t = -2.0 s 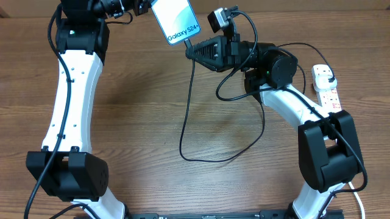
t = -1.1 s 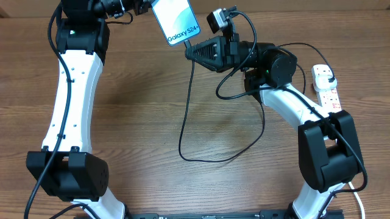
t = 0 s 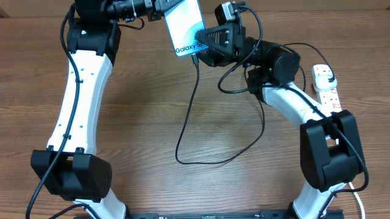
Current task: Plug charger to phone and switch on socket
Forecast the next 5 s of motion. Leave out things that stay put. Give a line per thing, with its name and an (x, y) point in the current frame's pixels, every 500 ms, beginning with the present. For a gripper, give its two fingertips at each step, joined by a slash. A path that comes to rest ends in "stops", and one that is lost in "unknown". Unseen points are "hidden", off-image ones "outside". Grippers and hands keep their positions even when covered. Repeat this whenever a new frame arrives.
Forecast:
Galaxy S24+ smartphone: (185, 26) (184, 26) (184, 33) (182, 43) (180, 59) (190, 76) (202, 90) (201, 94) (200, 99) (198, 106) (197, 109)
black charger cable: (251, 102) (251, 102) (251, 103) (250, 106) (250, 110) (251, 113) (252, 114) (253, 115) stops
robot's left gripper: outside outside outside (183, 19)/(184, 18) (179, 42)/(179, 42) (197, 67)/(197, 67) (207, 78)/(207, 78) (206, 79)/(206, 79) (201, 89)/(202, 88) (200, 96)/(200, 96) (201, 96)/(201, 96)
robot's right gripper: (199, 36)/(189, 44) (226, 27)/(219, 37) (219, 52)/(218, 66) (220, 76)/(226, 89) (230, 87)/(242, 98) (233, 93)/(246, 101) (234, 94)/(249, 101) (237, 96)/(252, 103) stops

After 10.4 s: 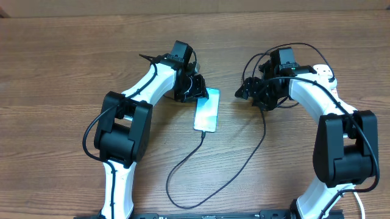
robot's left gripper: (198, 99)/(208, 97) (193, 99)/(217, 93) (170, 92)/(198, 89) (143, 84)/(177, 84) stops
robot's right gripper: (237, 96)/(252, 103) (237, 96)/(252, 103) (235, 94)/(254, 103) (234, 94)/(255, 104) (232, 89)/(253, 100) (265, 45)/(295, 54) (339, 44)/(364, 63) (344, 55)/(370, 71) (328, 70)/(351, 84) (319, 73)/(339, 86) (316, 77)/(336, 89)

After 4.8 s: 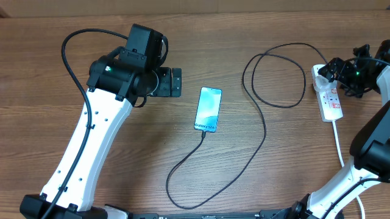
robot's right gripper: (319, 72)/(339, 85) (315, 76)/(335, 88) (313, 77)/(333, 88) (313, 77)/(332, 88) (312, 77)/(330, 88) (312, 77)/(330, 88) (312, 75)/(331, 87) (314, 79)/(336, 91) (314, 79)/(335, 92) stops

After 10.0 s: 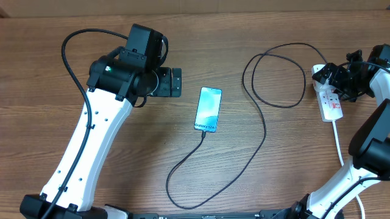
robot's right gripper: (314, 77)/(334, 89) (314, 76)/(333, 89) (313, 76)/(333, 89) (313, 76)/(332, 89) (313, 76)/(331, 89) (312, 77)/(329, 90) (313, 75)/(331, 88) (333, 67)/(350, 83) (337, 71)/(356, 89) (326, 75)/(348, 92) (334, 80)/(357, 99)

